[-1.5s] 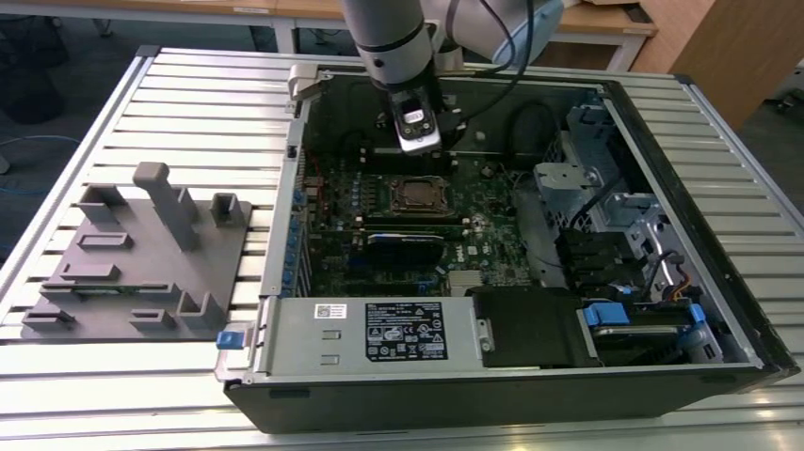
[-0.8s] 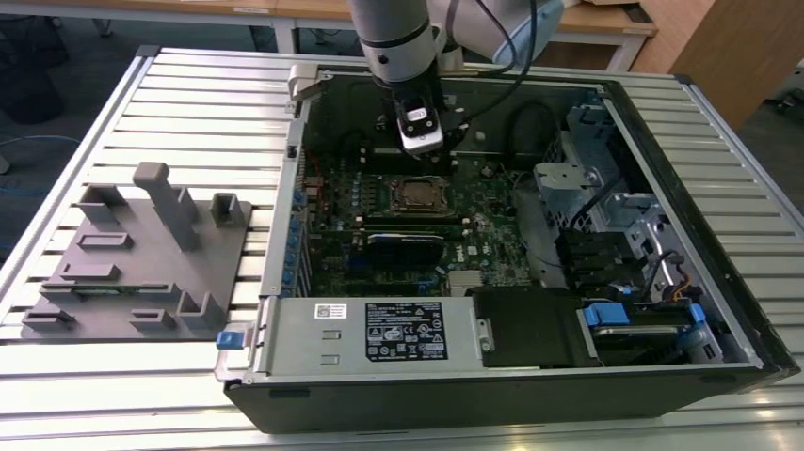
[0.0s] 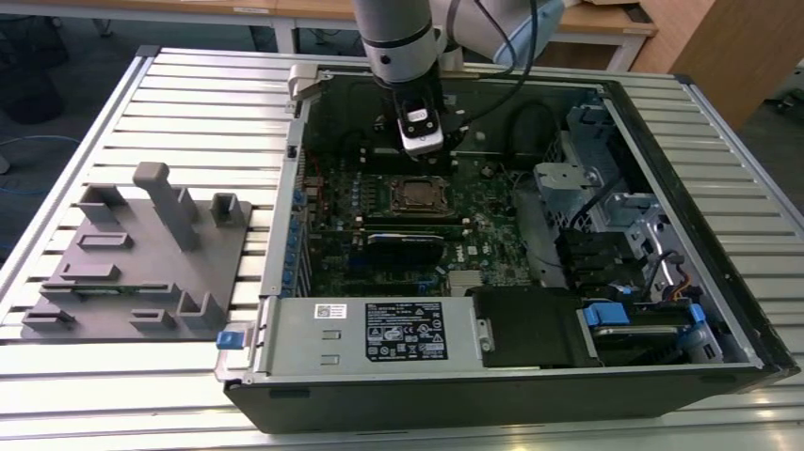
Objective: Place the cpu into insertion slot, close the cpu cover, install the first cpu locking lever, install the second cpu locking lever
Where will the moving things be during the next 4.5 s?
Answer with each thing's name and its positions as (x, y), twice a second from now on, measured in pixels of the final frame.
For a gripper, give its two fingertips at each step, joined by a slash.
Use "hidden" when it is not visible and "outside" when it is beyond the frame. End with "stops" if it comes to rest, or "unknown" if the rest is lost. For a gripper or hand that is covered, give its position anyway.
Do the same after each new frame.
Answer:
gripper: (429, 178)/(429, 178) (422, 181)/(422, 181) (417, 183)/(417, 183) (418, 183)/(417, 182) (418, 178)/(418, 178) (418, 176)/(418, 176) (418, 176)/(418, 176) (413, 177)/(413, 177) (405, 178)/(404, 178) (404, 178)/(404, 178)

